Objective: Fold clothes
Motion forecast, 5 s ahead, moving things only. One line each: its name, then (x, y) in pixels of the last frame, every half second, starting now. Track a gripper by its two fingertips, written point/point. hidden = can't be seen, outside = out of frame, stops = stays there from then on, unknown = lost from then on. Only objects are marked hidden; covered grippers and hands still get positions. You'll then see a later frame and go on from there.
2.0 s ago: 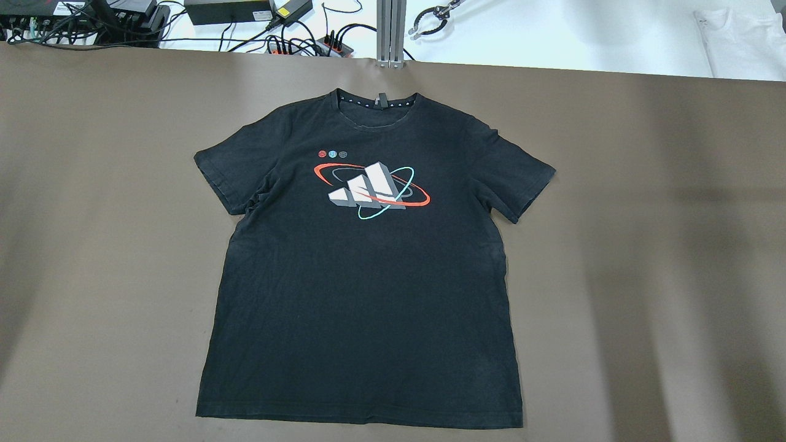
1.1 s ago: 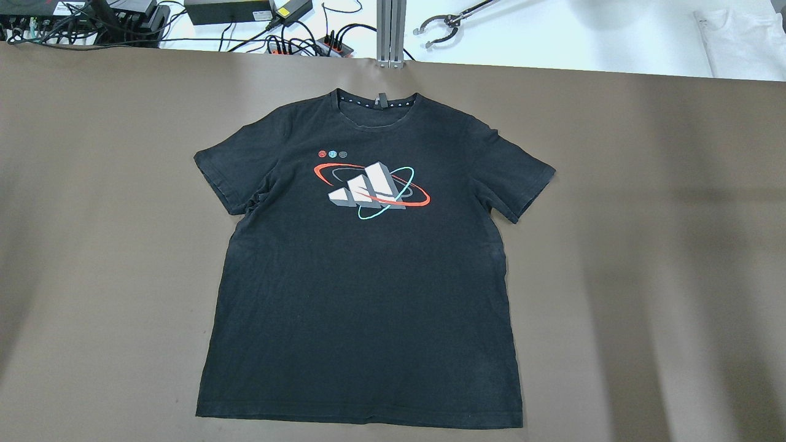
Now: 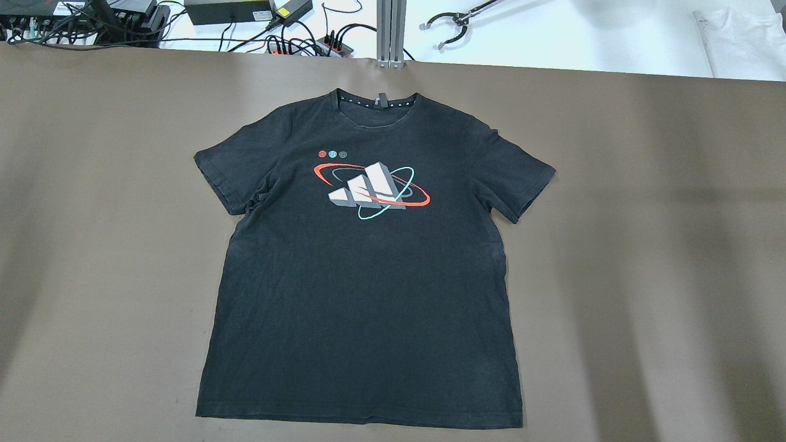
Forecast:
robot's left gripper: outside outside outside (65, 109)/(106, 128) (146, 136)/(183, 148) (177, 147)/(212, 156) (194, 154)/(216, 161) (200, 155)/(211, 158) (205, 152)/(207, 153) (214, 147)/(215, 148) (274, 150)/(275, 150)
robot's right gripper: outside outside outside (648, 163)/(692, 149) (604, 172)/(645, 159) (596, 177)/(636, 164) stops

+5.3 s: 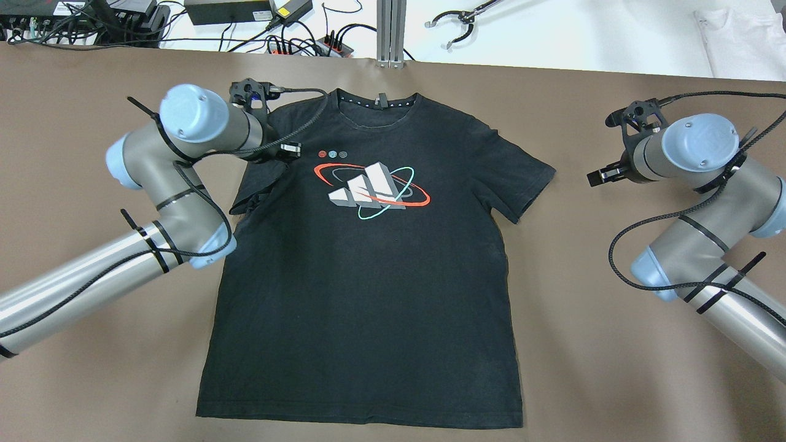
robot's left gripper: (296, 163)/(297, 163) (298, 171)/(299, 171) (307, 162)/(308, 162) (305, 160)/(311, 160) (296, 148)/(332, 148) stops
robot's right gripper: (596, 179)/(636, 166) (592, 183)/(631, 170) (590, 184)/(630, 171) (588, 185)/(627, 172) (576, 178)/(615, 168) (544, 163)/(580, 160) (532, 171)/(561, 172) (535, 174)/(560, 175) (542, 175)/(554, 176) (544, 171)/(544, 171) (521, 153)/(521, 153)

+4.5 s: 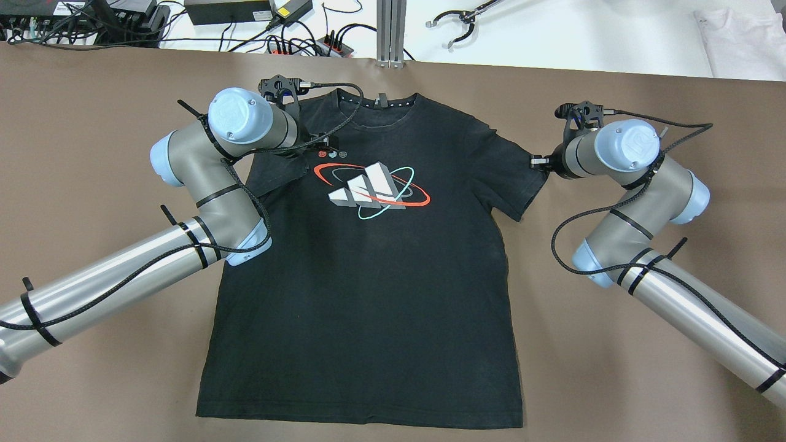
robot's right gripper: (542, 169)/(543, 169) (519, 151)/(519, 151) (475, 150)/(475, 150) (454, 152)/(455, 152) (454, 152)/(454, 152) (448, 149)/(448, 149) (443, 148)/(446, 149) (429, 138)/(457, 144) (464, 138)/(499, 141) (487, 146)/(490, 146) (489, 172)/(489, 172)

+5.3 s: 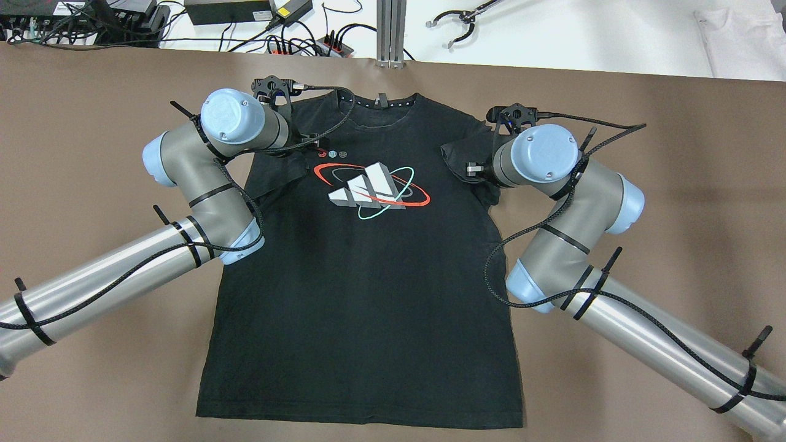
robot's left gripper: (284, 147)/(322, 149) (284, 147)/(322, 149) (285, 145)/(324, 145) (267, 155)/(306, 154) (218, 228)/(258, 221) (186, 328)/(227, 319) (168, 401)/(212, 397) (178, 414)/(210, 413) (209, 415)/(229, 414) (200, 412)/(219, 411) (194, 412)/(211, 412)
robot's right gripper: (481, 186)/(481, 186) (475, 209)/(475, 209) (468, 197)/(468, 197) (454, 206)/(487, 208) (450, 259)/(495, 269) (457, 328)/(502, 343) (481, 375)/(528, 388) (488, 381)/(536, 393) stops

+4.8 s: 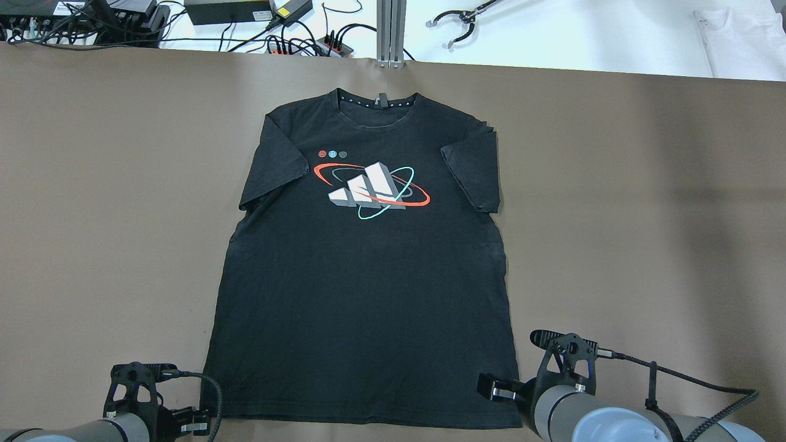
black printed T-shirt: (368, 268) (368, 268) (368, 268) (368, 268) (368, 268) (368, 268) (368, 268) (368, 268) (368, 262) (369, 255) (370, 242)
robot's left gripper: (193, 411)/(212, 411) (201, 412)/(209, 412) (205, 412)/(209, 412) (206, 411)/(208, 411) (206, 411)/(207, 411) (207, 412)/(208, 412) (207, 412)/(208, 412) (207, 412)/(209, 412) (210, 405)/(212, 405) (204, 344)/(206, 344) (227, 279)/(228, 279)
robot's right gripper: (489, 380)/(537, 392) (489, 381)/(537, 392) (489, 381)/(537, 392) (510, 390)/(553, 400) (511, 408)/(533, 412) (507, 418)/(525, 420) (509, 419)/(525, 421) (516, 420)/(518, 420) (511, 413)/(512, 414) (512, 352)/(513, 352) (517, 313)/(518, 313)

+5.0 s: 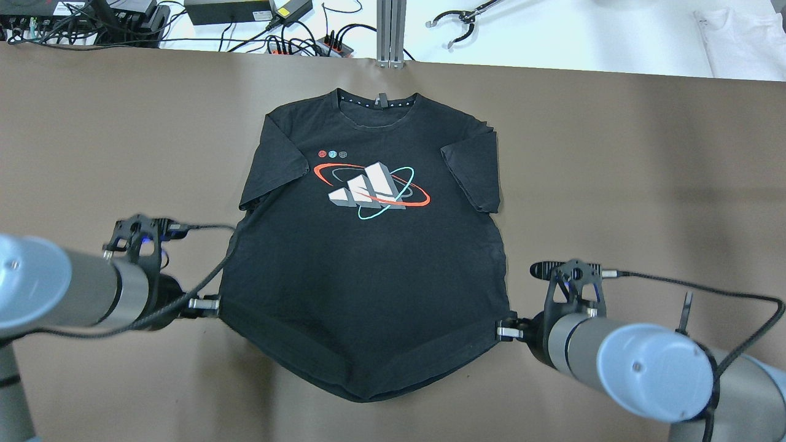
black printed T-shirt: (370, 242) (363, 302) (356, 360) (356, 344) (357, 325) (354, 308) (352, 299) (354, 297) (356, 296) stops
robot's left gripper: (227, 279)/(229, 279) (170, 441)/(172, 441) outside (185, 422)/(187, 422) (191, 311)/(192, 311) (182, 251)/(184, 251) (204, 213)/(205, 213) (224, 206)/(226, 206) (235, 214)/(237, 214) (235, 211)/(242, 211) (205, 218)/(244, 222)
robot's right gripper: (518, 314)/(518, 314) outside outside outside (534, 371)/(535, 371) (539, 322)/(541, 322) (524, 274)/(525, 274) (515, 259)/(516, 259) (514, 256)/(515, 256) (515, 244)/(517, 244) (489, 240)/(528, 239)

